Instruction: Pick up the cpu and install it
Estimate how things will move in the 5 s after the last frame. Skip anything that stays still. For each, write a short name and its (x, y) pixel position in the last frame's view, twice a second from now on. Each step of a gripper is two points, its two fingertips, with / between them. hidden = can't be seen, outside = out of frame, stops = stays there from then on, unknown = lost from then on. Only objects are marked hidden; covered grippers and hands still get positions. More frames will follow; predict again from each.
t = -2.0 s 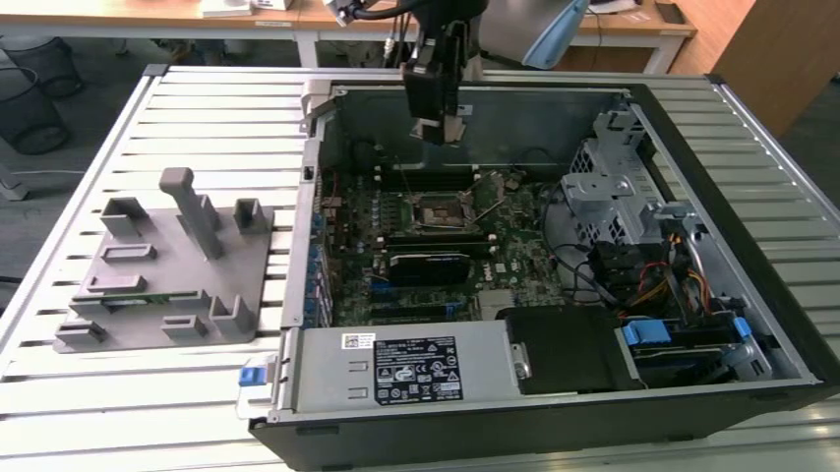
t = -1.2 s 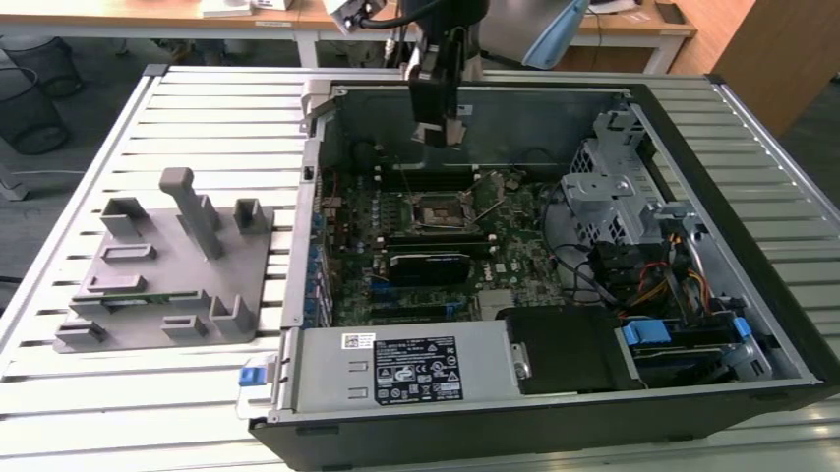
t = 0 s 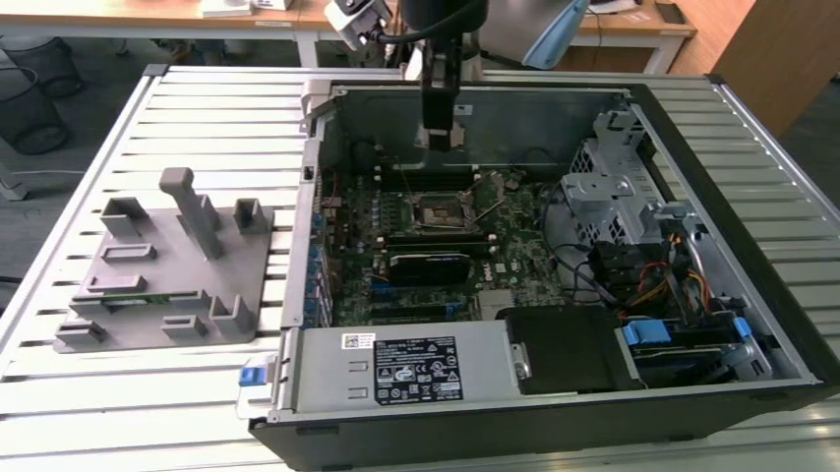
gripper: (440, 157)/(441, 132) (441, 159)/(440, 134) (441, 162)/(439, 137) (441, 163)/(439, 138) (442, 165)/(438, 140) (446, 167)/(442, 142) (446, 169)/(442, 144) stops

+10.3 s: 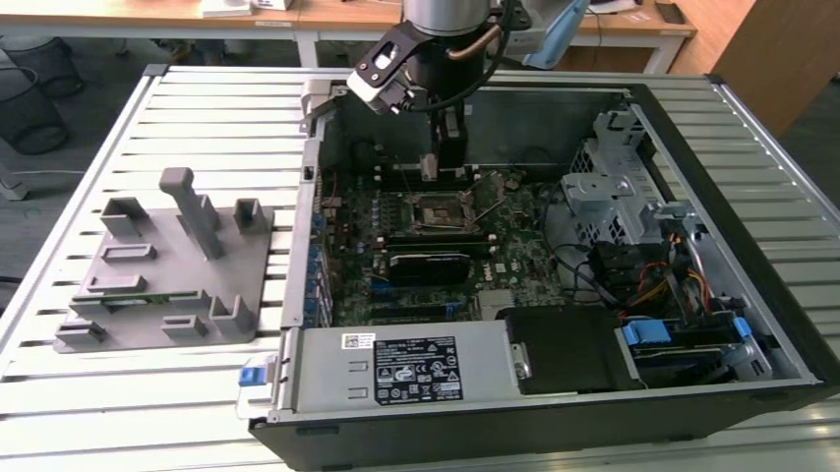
silver square CPU: (444, 165) (444, 167) (444, 169) (444, 172) (444, 174) (444, 177) (444, 179) (444, 181) stops
gripper: (445, 188)/(440, 164) (445, 189)/(440, 165) (444, 193)/(440, 169) (445, 195)/(441, 171) (446, 196)/(441, 173) (445, 199)/(441, 175) (445, 202)/(441, 178) (445, 204)/(441, 181) stops

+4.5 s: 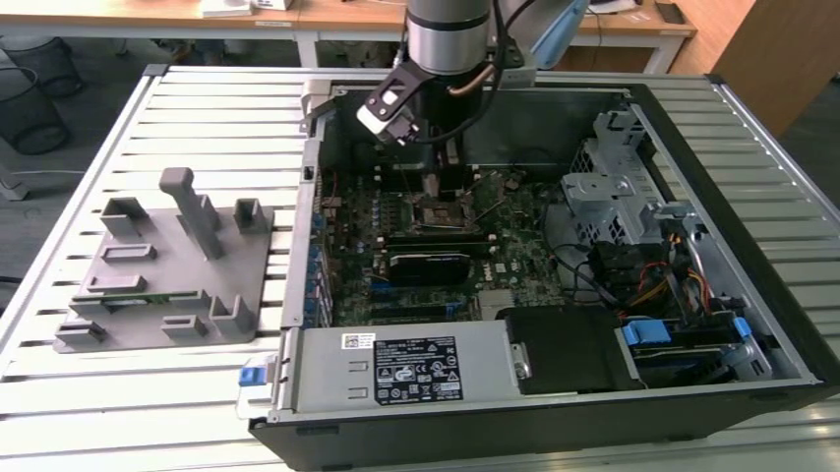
silver square CPU: (444, 185) (444, 187) (444, 190) (444, 192) (444, 195) (444, 199) (443, 201) stops
gripper: (446, 207)/(441, 183) (447, 208)/(443, 185) (447, 211)/(443, 188) (446, 214)/(442, 191) (446, 216)/(442, 194) (446, 220)/(441, 197) (445, 222)/(441, 200) stops

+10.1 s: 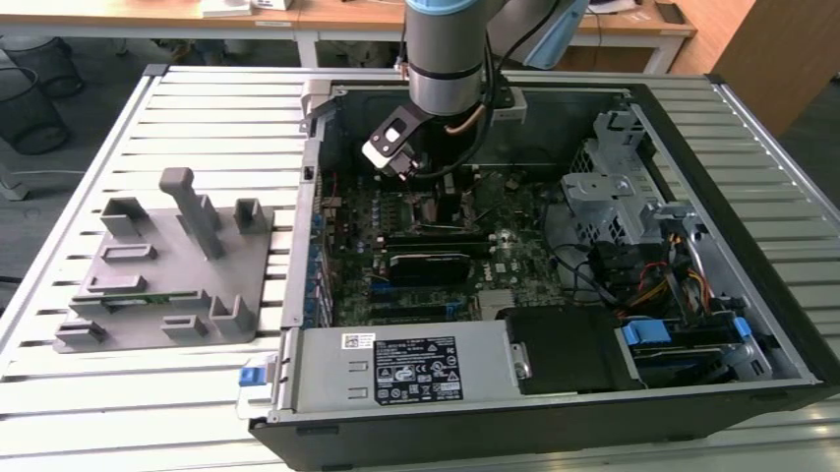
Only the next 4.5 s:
gripper: (444, 229)/(440, 203) (443, 221)/(441, 208) (442, 214)/(442, 211) (442, 211)/(442, 210) stops

